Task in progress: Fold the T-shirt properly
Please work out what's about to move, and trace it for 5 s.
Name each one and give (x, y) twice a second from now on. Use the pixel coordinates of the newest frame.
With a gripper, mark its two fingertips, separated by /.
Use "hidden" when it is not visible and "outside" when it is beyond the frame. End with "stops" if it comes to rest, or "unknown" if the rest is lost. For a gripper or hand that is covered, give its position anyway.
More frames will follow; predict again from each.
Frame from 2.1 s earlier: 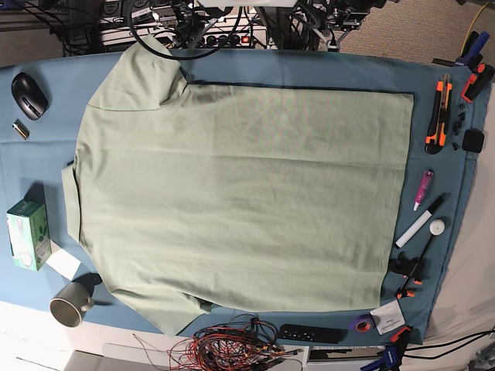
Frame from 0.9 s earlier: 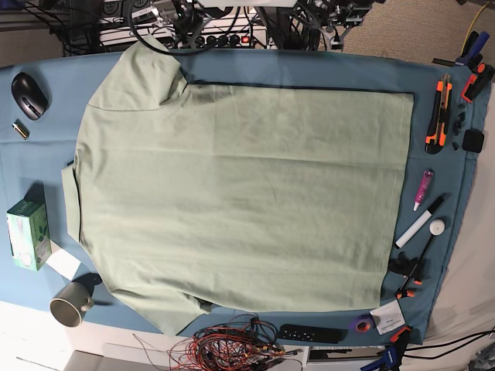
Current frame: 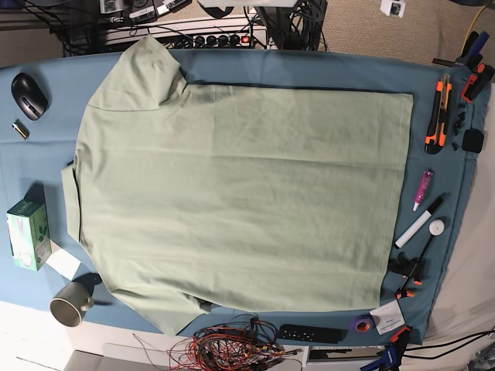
robot's left gripper: outside outside (336, 34)/(336, 34) (337, 38)/(336, 37) (338, 40)/(335, 38) (344, 46)/(329, 33) (344, 49)/(329, 36) (344, 51)/(329, 38) (345, 56)/(329, 43) (342, 60)/(326, 47) (437, 115)/(421, 110)
robot's right gripper: (132, 3)/(131, 3) (78, 63)/(78, 63) (42, 74)/(42, 74) (71, 81)/(69, 79) (77, 86)/(74, 84) (82, 88)/(73, 82) (105, 86)/(97, 78) (120, 82)/(114, 74) (139, 77)/(134, 68) (153, 71)/(153, 71) (153, 71)/(153, 71)

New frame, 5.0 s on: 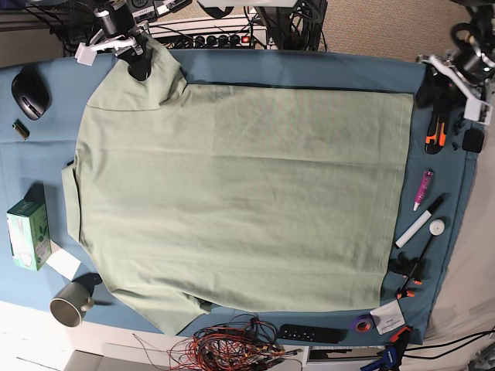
light green T-shirt: (234, 191) (234, 191) (234, 191) (234, 191) (234, 191) (234, 191) (234, 191) (235, 189) (237, 171) (237, 154) (236, 144)
orange and black utility knife: (439, 115) (439, 115) (439, 116) (434, 120) (427, 126) stops
robot's left gripper: (437, 115)/(421, 110) (437, 101)/(425, 99) (440, 106)/(428, 106) (431, 110)/(420, 110) (382, 117)/(371, 115) (387, 117)/(377, 115) (393, 116)/(392, 116) (395, 109)/(394, 108) (425, 98)/(424, 97) (419, 69)/(418, 69) (417, 56)/(416, 56)
robot's right gripper: (153, 71)/(153, 71) (153, 74)/(153, 73) (153, 73)/(153, 73) (153, 73)/(153, 73) (155, 73)/(154, 73) (155, 73)/(155, 72) (155, 73)/(154, 72) (134, 73)/(134, 73) (93, 59)/(92, 59) (77, 40)/(76, 39) (82, 24)/(81, 23)

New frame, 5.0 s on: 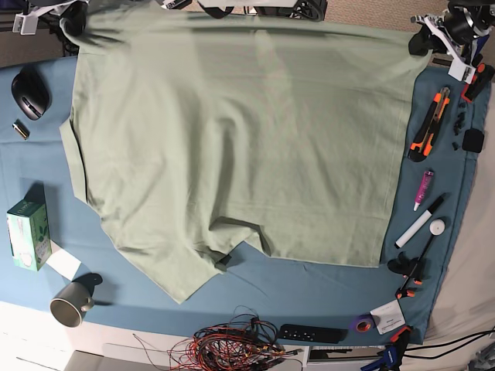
light green T-shirt: (236, 144) (235, 146) (231, 169) stops
robot's left gripper: (417, 56)/(416, 56) (413, 65)/(412, 65) (391, 111)/(389, 111) (401, 135)/(400, 135) (401, 136)/(400, 135) (446, 142)/(424, 137) (475, 117)/(454, 113) (475, 118)/(454, 113) (449, 98)/(429, 94) (420, 110)/(401, 109) (412, 103)/(411, 103)
robot's right gripper: (82, 24)/(81, 23) (82, 36)/(81, 36) (109, 115)/(108, 115) (104, 130)/(103, 130) (113, 132)/(112, 132) (72, 128)/(55, 122) (57, 90)/(45, 80) (90, 101)/(84, 92) (98, 96)/(98, 95) (99, 96)/(98, 96) (100, 90)/(99, 89)

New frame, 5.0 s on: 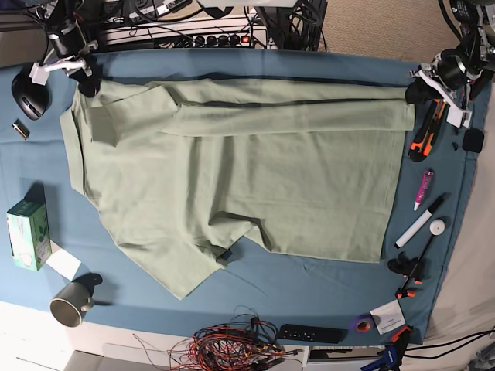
light green T-shirt: (230, 172) (231, 165) (230, 160) stops
white marker with black cap: (420, 221) (420, 221) (420, 221) (420, 221) (420, 221) (420, 221) (420, 221) (420, 221) (420, 221) (406, 214) (404, 214)
robot's left gripper: (412, 103)/(411, 103) (419, 86)/(417, 86) (417, 84)/(415, 84) (416, 79)/(415, 79) (418, 79)/(414, 79) (436, 80)/(421, 77) (472, 142)/(453, 135) (423, 212)/(406, 205) (427, 253)/(413, 255) (397, 240)/(384, 243) (391, 259)/(381, 259)
robot's right gripper: (100, 90)/(99, 89) (95, 72)/(95, 72) (85, 72)/(84, 72) (81, 71)/(80, 70) (82, 70)/(79, 69) (68, 72)/(57, 67) (35, 120)/(17, 120) (108, 191)/(89, 192) (133, 262)/(120, 257) (144, 246)/(131, 241) (145, 237)/(133, 232)

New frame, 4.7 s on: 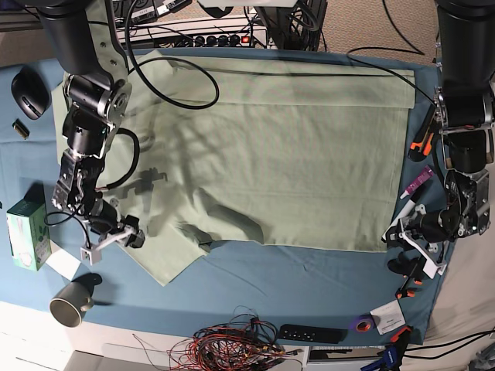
white marker with black cap: (404, 213) (404, 214) (411, 218) (420, 224) (425, 227) stops
robot's left gripper: (401, 242)/(388, 245) (378, 258)/(371, 259) (386, 221)/(378, 221) (413, 234)/(402, 233) (410, 251)/(399, 252) (393, 245)/(382, 246) (384, 245)/(373, 247) (370, 248)/(369, 248) stops
robot's right gripper: (145, 239)/(132, 234) (145, 237)/(133, 232) (145, 237)/(133, 232) (145, 234)/(132, 229) (145, 235)/(132, 230) (146, 236)/(133, 231) (146, 236)/(133, 231) (146, 236)/(133, 231) (125, 236)/(111, 231) (113, 256)/(95, 249) (123, 240)/(105, 232)

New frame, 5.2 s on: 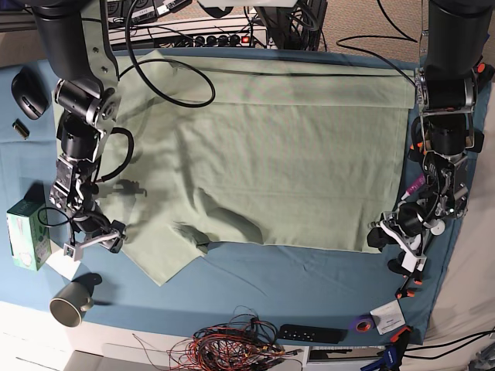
light green T-shirt: (229, 157) (229, 157) (230, 156) (231, 154) (232, 145) (232, 129) (232, 121) (232, 117) (232, 115) stops
robot's left gripper: (371, 248)/(371, 248) (371, 248)/(371, 248) (374, 244)/(373, 244) (388, 244)/(387, 244) (396, 231)/(395, 231) (406, 206)/(406, 206) (404, 183)/(404, 183) (401, 174)/(400, 174) (389, 139)/(388, 139) (412, 151)/(412, 151) (408, 139)/(408, 139)
robot's right gripper: (128, 237)/(111, 229) (133, 236)/(123, 231) (136, 233)/(135, 233) (125, 225)/(124, 225) (108, 210)/(108, 210) (95, 183)/(95, 183) (75, 161)/(75, 161) (66, 139)/(66, 139) (69, 125)/(68, 125) (69, 118)/(68, 118) (69, 117)/(68, 118)

